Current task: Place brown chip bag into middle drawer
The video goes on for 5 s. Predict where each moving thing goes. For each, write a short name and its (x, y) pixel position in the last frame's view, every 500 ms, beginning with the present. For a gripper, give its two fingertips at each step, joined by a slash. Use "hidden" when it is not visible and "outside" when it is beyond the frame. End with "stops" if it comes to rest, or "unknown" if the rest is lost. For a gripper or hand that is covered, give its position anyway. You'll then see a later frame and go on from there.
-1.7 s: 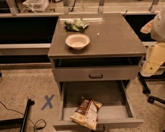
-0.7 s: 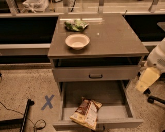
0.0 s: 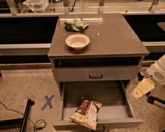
robot gripper: (132, 97)/(145, 79) (125, 96)/(144, 87) (119, 94)/(139, 94) (111, 98)/(130, 103) (102, 102)/(122, 109) (96, 105)/(115, 112) (93, 106)/(112, 114) (92, 107)/(107, 116) (90, 109)/(98, 115) (90, 111)/(92, 114) (91, 112)/(93, 114)

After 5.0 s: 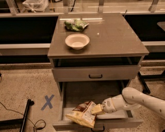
brown chip bag: (83, 114) (87, 113) (91, 112) (93, 100) (94, 93) (96, 87) (101, 74) (106, 58) (108, 44) (116, 30) (124, 20)
robot gripper: (91, 112)/(93, 114) (96, 109)/(97, 111) (100, 106)/(102, 109) (101, 93)/(103, 94) (102, 85)/(104, 86) (102, 77)/(104, 79) (107, 65)/(108, 66) (111, 50)/(112, 52) (112, 37)/(113, 39) (120, 24)/(121, 26) (129, 14)/(130, 16)

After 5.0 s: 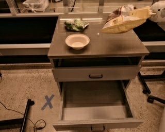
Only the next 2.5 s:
brown chip bag: (124, 20) (123, 26) (123, 32) (120, 36) (118, 36) (123, 38)
robot gripper: (129, 14)/(130, 16) (129, 20)/(130, 23) (128, 27)/(129, 29) (124, 32)/(126, 34) (120, 32)/(126, 31) (130, 28)/(140, 21)

